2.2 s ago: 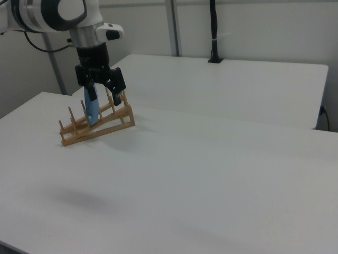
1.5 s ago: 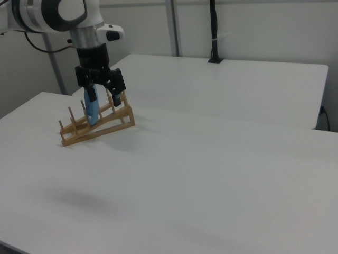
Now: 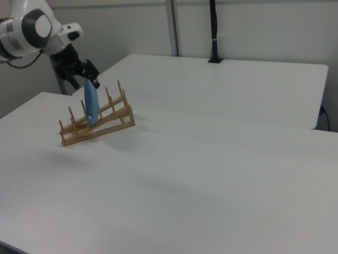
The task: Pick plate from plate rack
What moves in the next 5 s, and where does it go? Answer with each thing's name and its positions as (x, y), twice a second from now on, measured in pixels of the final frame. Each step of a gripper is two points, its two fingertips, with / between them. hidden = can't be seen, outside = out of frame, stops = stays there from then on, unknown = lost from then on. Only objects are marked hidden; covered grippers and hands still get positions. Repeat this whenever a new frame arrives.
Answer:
blue plate: (91, 102) (91, 102) (91, 102) (91, 102) (92, 102) (92, 101) (92, 91) (94, 91) (101, 111) (107, 131) (113, 147)
gripper: (98, 87)/(79, 88) (96, 94)/(83, 95) (100, 93)/(92, 95) (97, 92)/(91, 93) (93, 89)/(88, 90) (92, 89)/(89, 89) (92, 85)/(91, 85) (90, 78)/(90, 78) (89, 74)/(89, 75) (91, 85)/(91, 86) (102, 106)/(102, 106)

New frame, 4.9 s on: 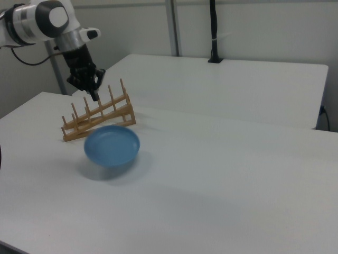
blue plate: (112, 146) (115, 151) (119, 155) (122, 158) (125, 158) (122, 160) (115, 164) (108, 168) (103, 170) stops
gripper: (98, 100)/(97, 100) (113, 122)/(113, 122) (126, 135)/(112, 136) (134, 147)/(112, 147) (135, 161)/(114, 161) (134, 162)/(113, 162) (128, 168)/(107, 168) (114, 175)/(92, 175) (106, 181)/(83, 182) (105, 151)/(82, 153) (108, 116)/(87, 115)

